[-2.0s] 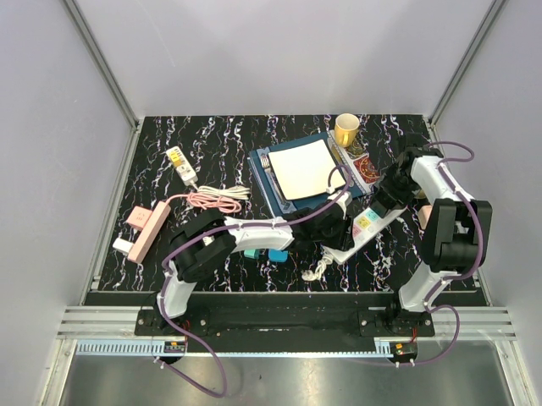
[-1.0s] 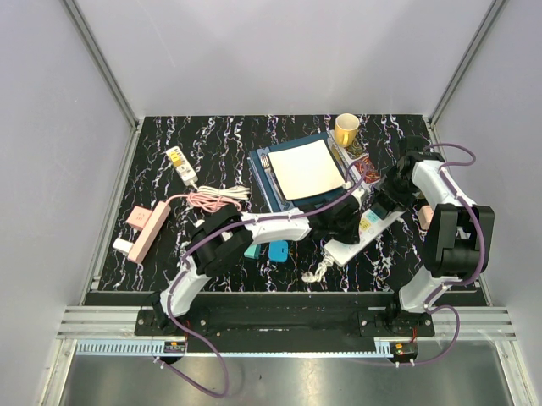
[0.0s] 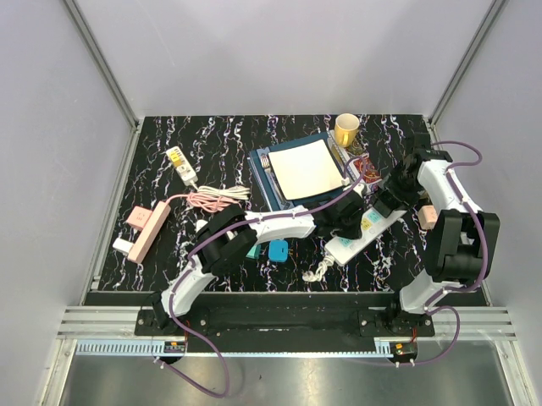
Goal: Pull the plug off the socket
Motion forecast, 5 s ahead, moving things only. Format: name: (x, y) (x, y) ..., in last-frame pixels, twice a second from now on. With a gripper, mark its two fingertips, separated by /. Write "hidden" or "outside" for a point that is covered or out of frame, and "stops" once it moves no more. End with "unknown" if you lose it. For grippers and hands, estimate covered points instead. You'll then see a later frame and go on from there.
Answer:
black plug adapter: (384, 203) (398, 214) (404, 233) (402, 236) (397, 237) stops
robot's left gripper: (358, 236)/(359, 236) (348, 234)/(350, 234) (314, 198)/(343, 207) (236, 204)/(267, 202) (199, 213)/(231, 205) (178, 212)/(206, 197) (161, 168)/(178, 157) (173, 171)/(188, 164) (174, 175)/(188, 169) (179, 172)/(185, 169) (184, 168)/(189, 165)
robot's right gripper: (381, 196)/(396, 208) (396, 207)/(412, 219) (402, 238)/(417, 251) (399, 238)/(417, 253) (400, 218)/(423, 238) (361, 193)/(381, 209) (322, 191)/(340, 200) (304, 190)/(322, 196) (279, 160)/(297, 167) (238, 144)/(254, 150) (212, 164)/(225, 171)

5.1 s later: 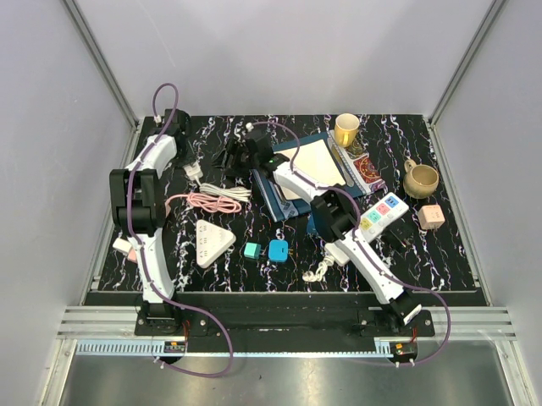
small white power strip: (190, 162) (202, 159) (207, 159) stops
small white cube charger: hidden (200, 166) (201, 167) (201, 167) (199, 166) (192, 162) (180, 163) (175, 170) stops
robot's left gripper: (185, 167)/(191, 165) (196, 166)/(202, 164) (201, 168)/(206, 165) (201, 169)/(206, 166) (197, 168)/(203, 165) (195, 164)/(200, 161) (164, 161)/(170, 157) (169, 174)/(175, 170) (167, 175)/(183, 164) (177, 156)/(196, 146) (184, 154)/(203, 146)

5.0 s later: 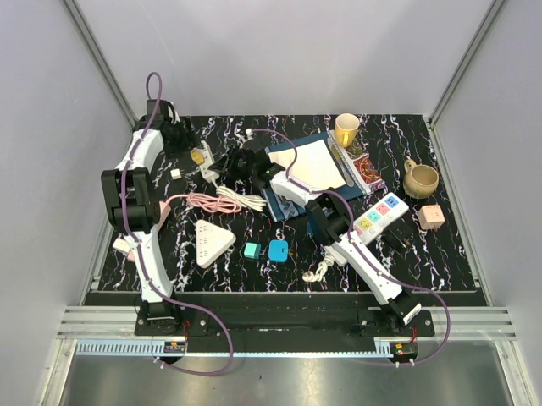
yellow plug adapter: (196, 156) (197, 156) (197, 156) (197, 152) (184, 158) (179, 160) stops
robot's left gripper: (185, 155)/(203, 147) (196, 156)/(202, 154) (196, 156)/(201, 153) (197, 150)/(202, 148) (181, 157)/(186, 154) (174, 159)/(180, 155) (166, 166)/(186, 153) (128, 182)/(153, 163) (119, 230)/(137, 205) (115, 258)/(127, 231) (123, 257)/(133, 231)
robot's right gripper: (211, 170)/(216, 172) (212, 170)/(216, 173) (212, 170)/(216, 173) (212, 170)/(217, 173) (211, 168)/(219, 173) (207, 163)/(220, 172) (208, 163)/(221, 171) (227, 175)/(245, 182) (231, 183)/(251, 190) (223, 196)/(244, 202) (210, 210)/(233, 214)

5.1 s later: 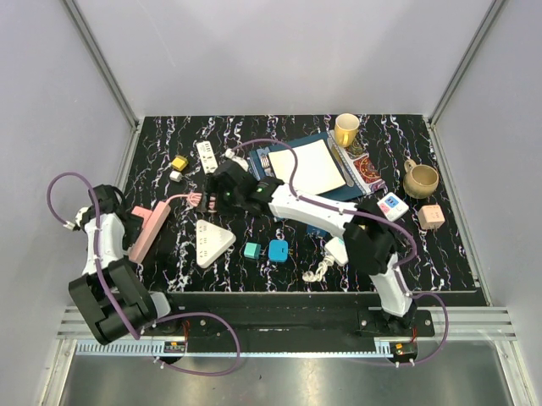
pink power strip: (150, 232) (151, 232) (152, 231) (152, 231) (152, 231) (152, 232) (152, 234) (151, 232) (150, 230) (153, 227) (157, 222)
pink cube adapter: (140, 217) (141, 217) (142, 217) (141, 217) (141, 217) (141, 219) (141, 220) (140, 217) (140, 214) (144, 212) (149, 208)
white rectangular plug adapter: hidden hidden (127, 245) (127, 245) (127, 246) (127, 247) (128, 249) (128, 248) (128, 246) (133, 246) (138, 243)
robot's left gripper: (126, 258)/(137, 233) (138, 257)/(149, 234) (126, 257)/(136, 232) (103, 260)/(110, 234) (111, 265)/(118, 239) (119, 266)/(126, 243) (124, 257)/(127, 244) (120, 248)/(123, 240) (118, 248)/(122, 240) (125, 247)/(129, 238) (127, 240)/(132, 232)
robot's right gripper: (199, 209)/(222, 212) (186, 209)/(209, 212) (178, 204)/(199, 208) (179, 209)/(199, 215) (179, 213)/(199, 218) (179, 215)/(199, 219) (179, 215)/(199, 219) (174, 213)/(195, 217) (166, 208)/(186, 213) (168, 206)/(186, 211) (166, 203)/(182, 210)

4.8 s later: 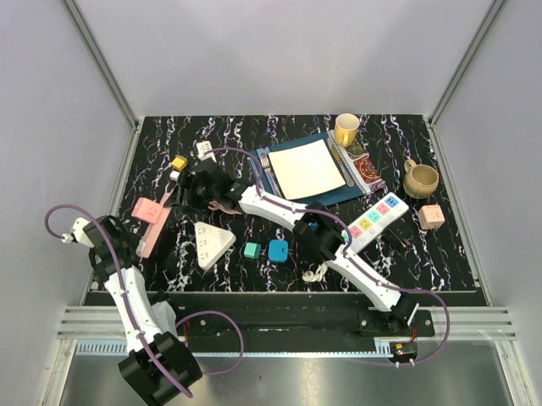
pink power strip: (156, 225) (158, 218) (163, 220) (166, 224) (166, 226) (167, 227) (167, 228) (167, 228) (167, 231) (168, 233) (163, 232)
pink cube adapter: (147, 211) (151, 205) (154, 204) (159, 207) (161, 211) (162, 212) stops
white rectangular plug adapter: (136, 245) (141, 239) (144, 238) (146, 240) (147, 242) (147, 242) (148, 243) (150, 244) (151, 248) (152, 250) (145, 246)
robot's left gripper: (127, 244)/(132, 235) (131, 238)/(136, 230) (135, 236)/(139, 228) (134, 241)/(143, 224) (126, 255)/(137, 231) (128, 254)/(136, 234) (135, 249)/(145, 227) (140, 250)/(148, 232) (142, 249)/(147, 240) (142, 251)/(147, 243) (136, 246)/(142, 238)
robot's right gripper: (165, 206)/(182, 212) (169, 200)/(183, 208) (170, 191)/(183, 200) (178, 199)/(183, 202) (179, 202)/(184, 205) (179, 204)/(184, 206) (180, 204)/(184, 206) (181, 204)/(185, 206) (182, 207)/(186, 209) stops

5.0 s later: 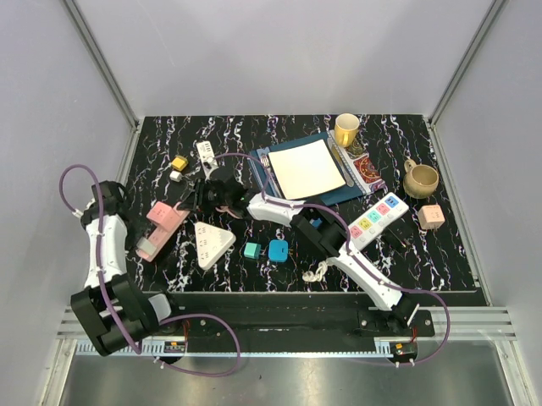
pink power strip: (163, 232) (164, 232) (164, 233) (166, 235) (168, 237) (168, 237) (169, 237) (169, 238) (172, 240) (177, 243) (178, 244)
pink cube adapter: (163, 215) (165, 214) (164, 217) (166, 219) (168, 220) (168, 220) (169, 220) (169, 221) (171, 223) (175, 226) (175, 227)
white rectangular plug adapter: (145, 246) (148, 244) (144, 246) (135, 240) (126, 234) (126, 243) (129, 252) stops
robot's left gripper: (136, 246)/(141, 238) (139, 243)/(145, 235) (136, 247)/(142, 238) (121, 222)/(128, 214) (116, 232)/(123, 224) (119, 245)/(125, 238) (115, 254)/(126, 242) (108, 245)/(126, 224) (145, 220)/(168, 202) (149, 232)/(168, 209) (154, 229)/(162, 199)
robot's right gripper: (182, 209)/(187, 210) (184, 209)/(189, 210) (183, 211)/(188, 212) (185, 212)/(191, 212) (186, 212)/(191, 213) (187, 212)/(192, 213) (187, 212)/(192, 213) (187, 213)/(192, 213) (188, 215)/(193, 215) stops

